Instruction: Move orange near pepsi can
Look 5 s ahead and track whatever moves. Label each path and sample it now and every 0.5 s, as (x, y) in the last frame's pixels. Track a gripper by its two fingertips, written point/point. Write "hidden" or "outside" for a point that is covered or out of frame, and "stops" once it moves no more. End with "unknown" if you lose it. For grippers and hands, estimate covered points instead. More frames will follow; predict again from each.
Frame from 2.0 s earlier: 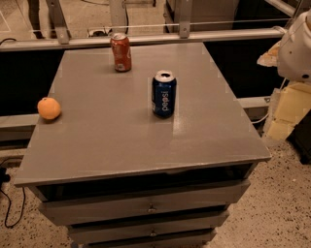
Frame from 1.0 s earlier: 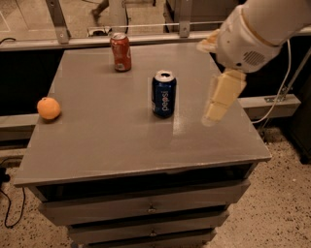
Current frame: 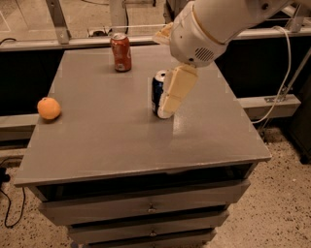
orange: (49, 108) (49, 108) (49, 108) (49, 108) (49, 108) (49, 108) (49, 108) (52, 107) (57, 101) (66, 93) (73, 95)
robot gripper: (163, 115)/(155, 38) (124, 117)/(122, 48) (91, 118)/(94, 58) (66, 120)/(73, 66) (49, 125)/(60, 76) (41, 128)/(53, 84) (38, 124)/(45, 96) (44, 117)/(48, 98) (50, 111)/(54, 92) (58, 102)/(63, 84) (65, 105)/(69, 86)

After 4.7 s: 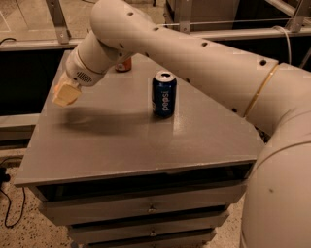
orange: (67, 93) (76, 96) (90, 102) (105, 106) (117, 108) (126, 106) (130, 103) (133, 100) (137, 101) (138, 102) (136, 106)
robot gripper: (58, 103)/(63, 84) (69, 106)/(73, 87) (84, 112)/(87, 93) (99, 117)/(102, 97) (112, 118)/(114, 98) (122, 116)/(122, 96) (127, 113)/(126, 93) (131, 111)/(129, 91) (134, 112)/(131, 92) (139, 115)/(133, 88) (148, 121)/(133, 77)

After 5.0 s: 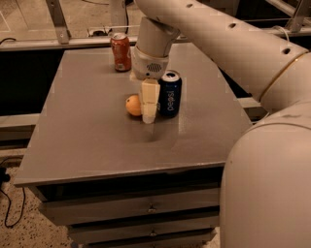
orange: (136, 106) (133, 106) (129, 106) (128, 99) (129, 93) (127, 84) (122, 70) stops
robot gripper: (148, 121)/(133, 77) (145, 112)/(130, 66) (141, 102)/(126, 55) (153, 95)/(142, 39) (178, 86)/(180, 22) (204, 80)/(217, 10) (220, 81)/(240, 11) (211, 76)/(232, 7) (189, 66)/(214, 2) (159, 69)/(188, 13) (137, 70)/(162, 23)

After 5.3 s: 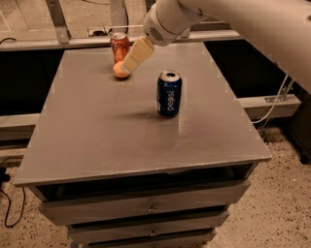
orange: (122, 70) (122, 70) (122, 70) (122, 70) (122, 70) (122, 70) (121, 69) (128, 62) (134, 52) (141, 43) (154, 36)
robot gripper: (124, 70)/(146, 27) (112, 76)/(132, 34) (101, 81)/(119, 42) (100, 83)/(119, 46) (99, 85)/(119, 49) (104, 81)/(120, 54) (112, 73)/(121, 62) (117, 64)/(128, 54) (123, 54)/(134, 45) (130, 45)/(141, 35) (143, 38)/(155, 27)

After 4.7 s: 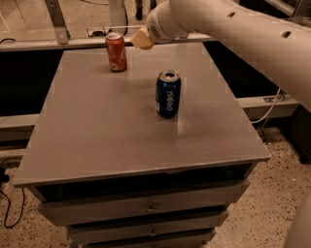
orange: (145, 40) (158, 34) (179, 28) (201, 27) (212, 45) (202, 69) (193, 83) (185, 90) (183, 94) (184, 102) (190, 117)
robot gripper: (134, 42)/(145, 32) (148, 36)/(159, 24) (170, 32)/(181, 16) (193, 34)/(202, 14) (205, 52)/(208, 30) (197, 77)/(196, 55) (187, 91)/(186, 69) (179, 98)/(180, 77) (176, 101)/(179, 81) (177, 109)/(180, 89) (183, 124)/(186, 104)

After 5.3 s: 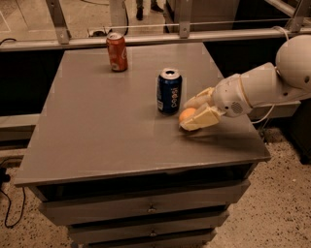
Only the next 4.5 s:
orange: (190, 119) (191, 116) (190, 114) (188, 112) (186, 110) stops
robot gripper: (183, 125)/(185, 106) (184, 122)/(187, 104) (183, 120)/(187, 102) (180, 117)/(185, 100) (178, 118)/(184, 97) (180, 130)/(194, 86) (185, 132)/(199, 85) (221, 122)/(228, 73) (238, 113)/(242, 62) (242, 108)/(246, 55)

